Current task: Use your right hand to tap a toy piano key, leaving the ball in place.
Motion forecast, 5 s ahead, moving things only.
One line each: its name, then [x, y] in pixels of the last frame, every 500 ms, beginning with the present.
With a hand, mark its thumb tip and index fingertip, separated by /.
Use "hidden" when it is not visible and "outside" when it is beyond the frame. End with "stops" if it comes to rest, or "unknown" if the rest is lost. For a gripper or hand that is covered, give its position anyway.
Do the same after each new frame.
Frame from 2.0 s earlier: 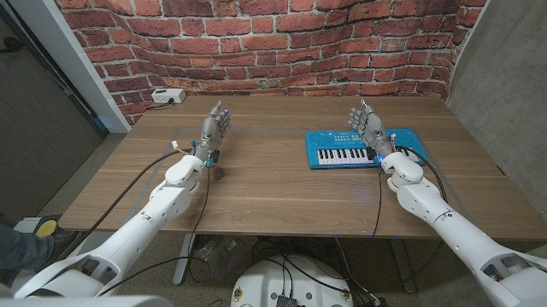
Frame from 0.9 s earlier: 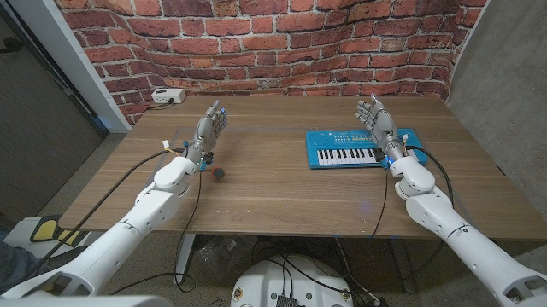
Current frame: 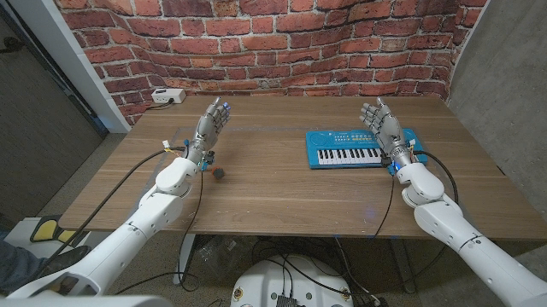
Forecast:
right robot hand: [379, 98]/[365, 105] [383, 102]/[369, 108] [388, 104]/[373, 111] [392, 107]/[376, 113] [396, 110]/[380, 116] [401, 115]/[384, 120] [402, 119]/[384, 123] [399, 120]/[384, 125] [395, 122]/[384, 124] [389, 122]/[385, 123] [387, 125]/[385, 121]

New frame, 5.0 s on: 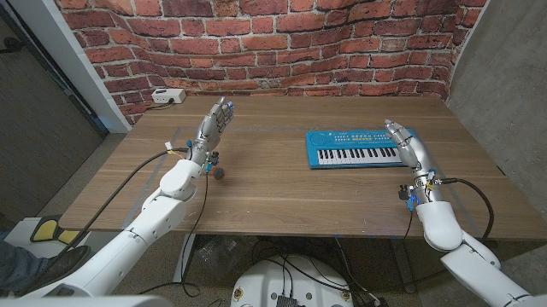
right robot hand: [387, 125]/[385, 121] [381, 131]/[385, 123] [374, 138]/[383, 125] [364, 146]/[378, 126] [361, 150]/[376, 129] [360, 154]/[375, 137] [359, 159]/[374, 146] [359, 162]/[373, 153] [359, 165]/[371, 157] [359, 167]/[370, 161] [359, 168]/[369, 162]

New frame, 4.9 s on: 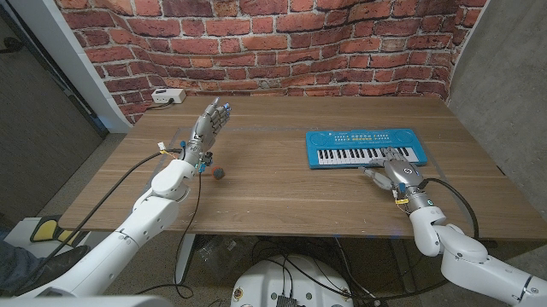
right robot hand: [359, 168]/[369, 162] [360, 168]/[369, 162] [360, 168]/[369, 162] [359, 165]/[369, 160] [359, 162]/[369, 158] [359, 157]/[369, 151] [359, 149]/[371, 137] [362, 142]/[373, 127] [362, 134]/[372, 122] [363, 125]/[371, 116] [364, 117]/[370, 111]

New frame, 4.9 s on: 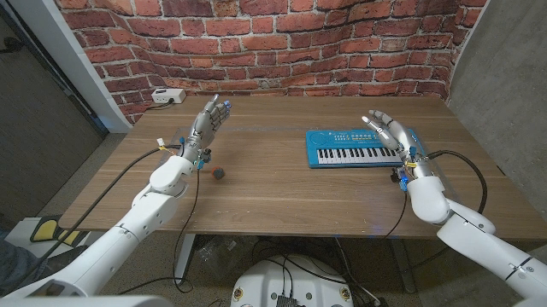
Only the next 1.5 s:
right robot hand: [363, 118]/[370, 112] [367, 112]/[368, 110] [371, 107]/[366, 109] [373, 102]/[365, 107]

